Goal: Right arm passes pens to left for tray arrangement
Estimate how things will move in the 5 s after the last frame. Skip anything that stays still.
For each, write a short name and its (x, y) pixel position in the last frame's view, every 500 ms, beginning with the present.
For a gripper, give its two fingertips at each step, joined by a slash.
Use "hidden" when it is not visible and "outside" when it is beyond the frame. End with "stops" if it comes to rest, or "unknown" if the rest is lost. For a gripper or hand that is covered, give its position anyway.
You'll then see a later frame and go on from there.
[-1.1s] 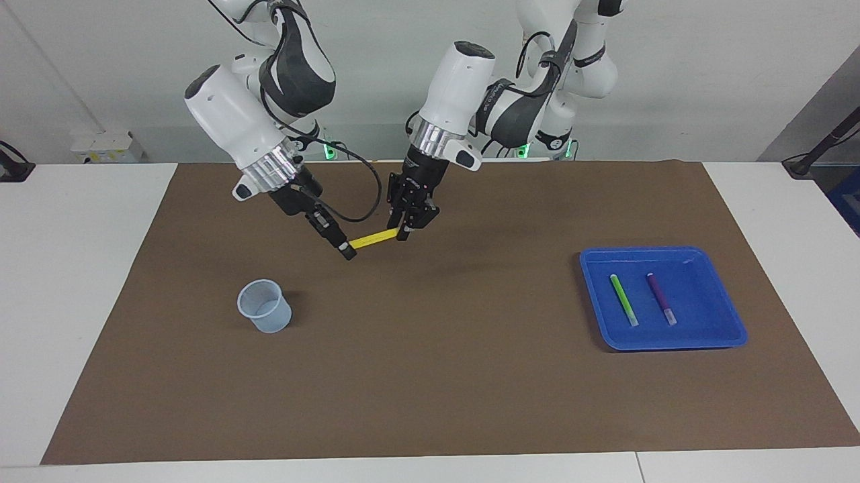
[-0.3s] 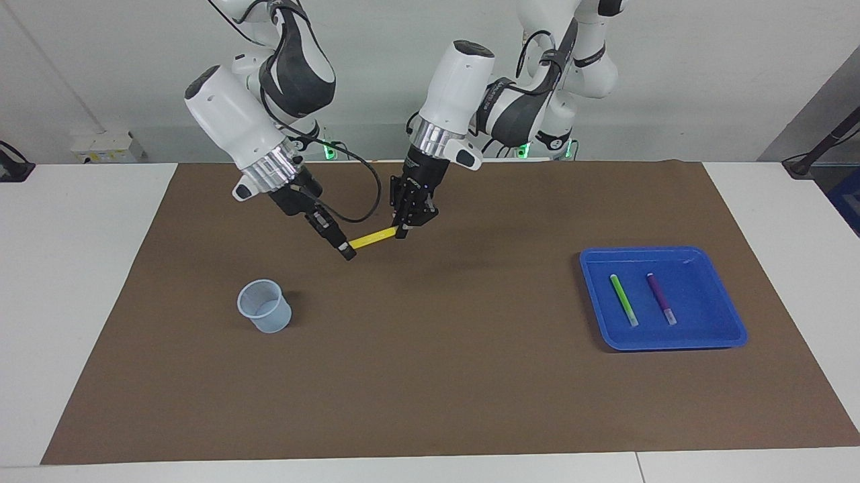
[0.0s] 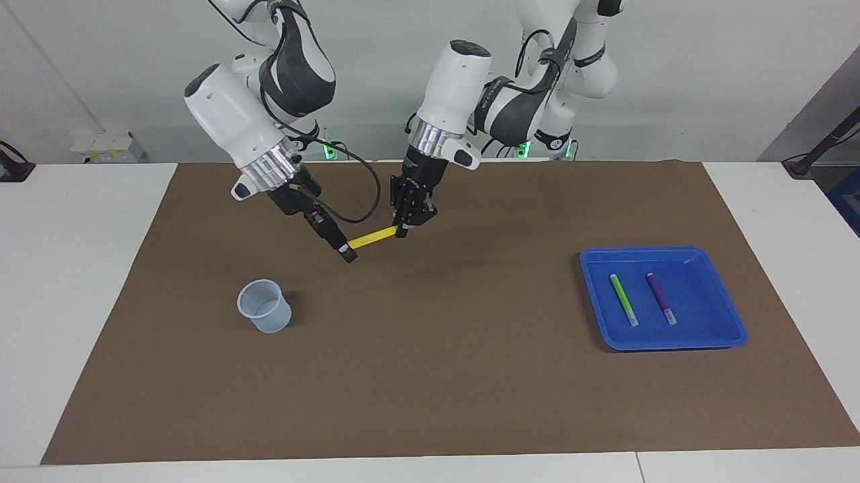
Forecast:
yellow pen: (375, 237) (384, 234) (440, 245) (534, 242) (626, 237) (699, 249) (703, 281) (702, 291) (695, 293) stops
robot's left gripper: (399, 238)/(395, 234) (411, 234)/(408, 230) (468, 251)/(467, 246) (551, 254)/(554, 249) (636, 253)/(642, 250) (711, 261)/(719, 260) (701, 296)/(709, 296) (708, 306)/(715, 306) (700, 311)/(707, 310) (689, 312)/(714, 309) (692, 290)/(734, 284)
robot's right gripper: (345, 251)/(353, 259) (314, 253)/(333, 261) (245, 245)/(285, 251) (207, 188)/(254, 192) (176, 172)/(225, 176) stops

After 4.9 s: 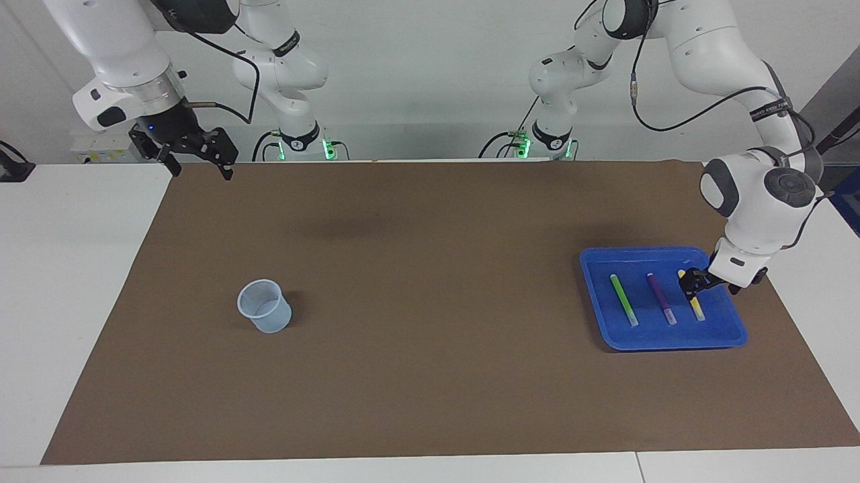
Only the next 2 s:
robot's left gripper: (692, 297)/(733, 291) (667, 240)/(709, 235) (665, 182)/(708, 178) (652, 160)/(698, 158) (658, 171)/(703, 170)

